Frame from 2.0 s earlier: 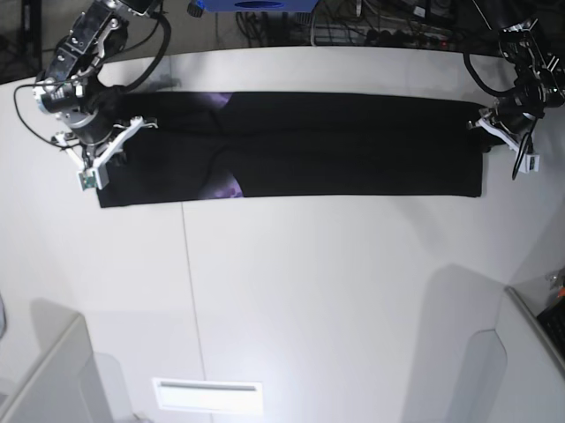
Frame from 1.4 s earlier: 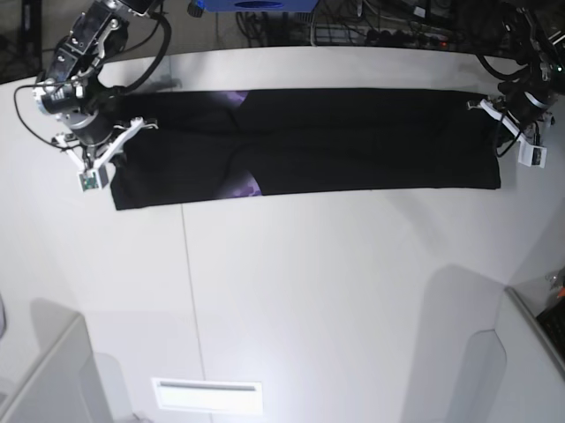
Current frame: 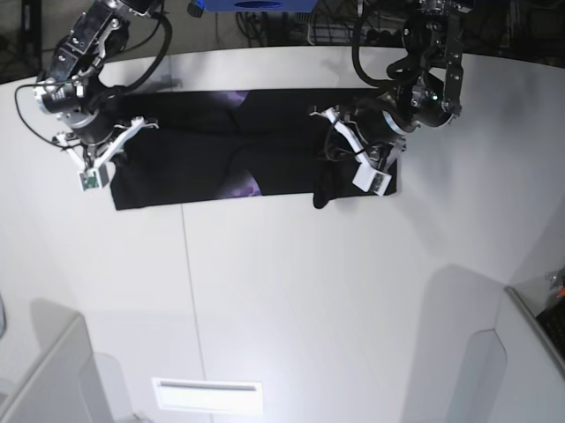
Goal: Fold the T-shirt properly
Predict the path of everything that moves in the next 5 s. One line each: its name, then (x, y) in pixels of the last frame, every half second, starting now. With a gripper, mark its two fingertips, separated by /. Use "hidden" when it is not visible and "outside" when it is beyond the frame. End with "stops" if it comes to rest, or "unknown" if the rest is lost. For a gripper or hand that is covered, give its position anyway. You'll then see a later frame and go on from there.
black T-shirt: (252, 145) (246, 145) (241, 145) (240, 145) (238, 145) (237, 145) (237, 145) (237, 145) (237, 145) (237, 145) (233, 145)
robot's left gripper: (319, 156)/(316, 155) (286, 156)/(284, 155) (266, 154)/(264, 153) (265, 156)/(262, 155) (252, 153)/(250, 152) (251, 153)/(248, 152) (251, 170)/(219, 152) (402, 175)/(402, 175) (450, 147)/(450, 147) (403, 143)/(403, 143) (365, 145)/(365, 145)
robot's right gripper: (124, 169)/(124, 169) (123, 169)/(123, 169) (123, 168)/(123, 168) (123, 169)/(123, 169) (123, 170)/(123, 170) (123, 170)/(123, 170) (123, 170)/(123, 170) (102, 174)/(67, 169) (127, 173)/(94, 168) (141, 166)/(112, 159) (131, 158)/(128, 158)

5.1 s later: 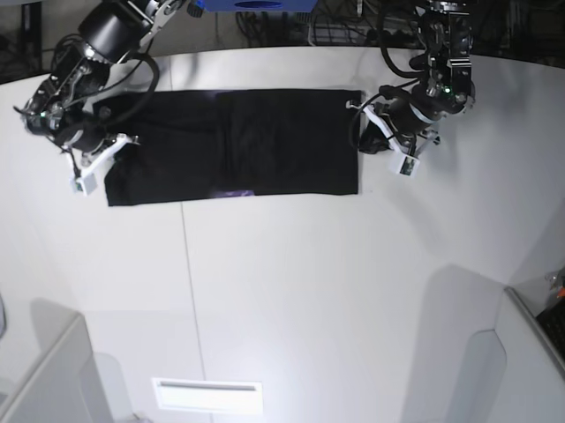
black T-shirt: (231, 145) (200, 145) (195, 139) (190, 141) (186, 142) (181, 144) (194, 145) (210, 145) (228, 141) (233, 140) (233, 140)
robot's left gripper: (364, 147)/(364, 147) (321, 156)/(321, 156) (299, 153)/(299, 153) (295, 152)/(295, 152) (267, 150)/(267, 149) (267, 152)/(267, 152) (268, 153)/(268, 153) (272, 154)/(272, 153) (300, 152)/(300, 152) (348, 155)/(347, 155) (442, 152)/(442, 152)
robot's right gripper: (128, 159)/(125, 159) (98, 166)/(95, 165) (115, 164)/(111, 165) (147, 167)/(143, 168) (141, 179)/(137, 180) (105, 180)/(102, 180) (149, 182)/(146, 183) (192, 178)/(189, 180) (217, 160)/(213, 162) (231, 158)/(228, 159) (249, 148)/(232, 152)

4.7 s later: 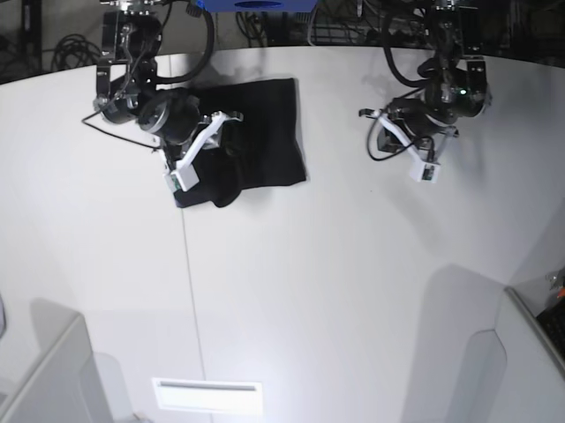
robot's left gripper: (381, 149)/(381, 149) (466, 149)/(465, 149) (466, 146)/(466, 146) (488, 143)/(488, 143) (487, 143)/(487, 143) (487, 145)/(487, 145) (479, 143)/(479, 143) (475, 136)/(475, 136) (421, 150)/(399, 148) (337, 147)/(305, 138) (296, 146)/(268, 137)
robot's right gripper: (241, 158)/(227, 159) (273, 141)/(254, 149) (319, 125)/(300, 137) (240, 184)/(240, 184) (206, 197)/(206, 197) (295, 182)/(295, 182) (235, 183)/(235, 183) (297, 180)/(297, 180) (218, 190)/(218, 190) (158, 173)/(158, 173) (160, 172)/(159, 172)

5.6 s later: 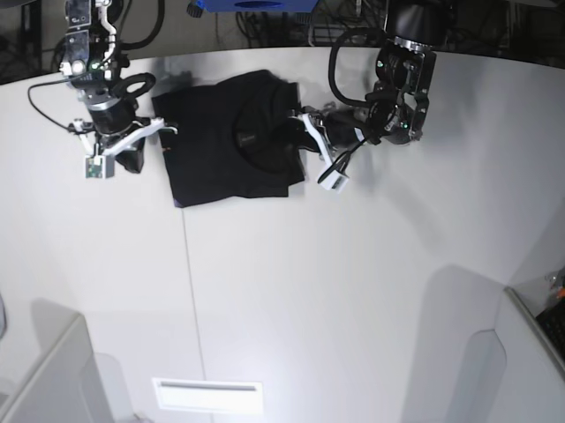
black T-shirt: (230, 139) (255, 139) (274, 139) (279, 137) (262, 123) (260, 125) (260, 130) (260, 134) stops
robot's left gripper: (283, 141)/(280, 140) (293, 151)/(290, 147) (308, 185)/(307, 180) (289, 185)/(291, 180) (253, 171)/(255, 166) (255, 176)/(257, 171) (237, 248)/(251, 202) (370, 263)/(369, 262) (405, 64)/(405, 64) outside outside
robot's right gripper: (135, 177)/(135, 177) (127, 155)/(127, 155) (122, 138)/(121, 138) (131, 117)/(131, 117) (135, 110)/(135, 110) (135, 110)/(135, 110) (135, 111)/(134, 111) (113, 73)/(113, 73) (144, 10)/(144, 10) outside outside

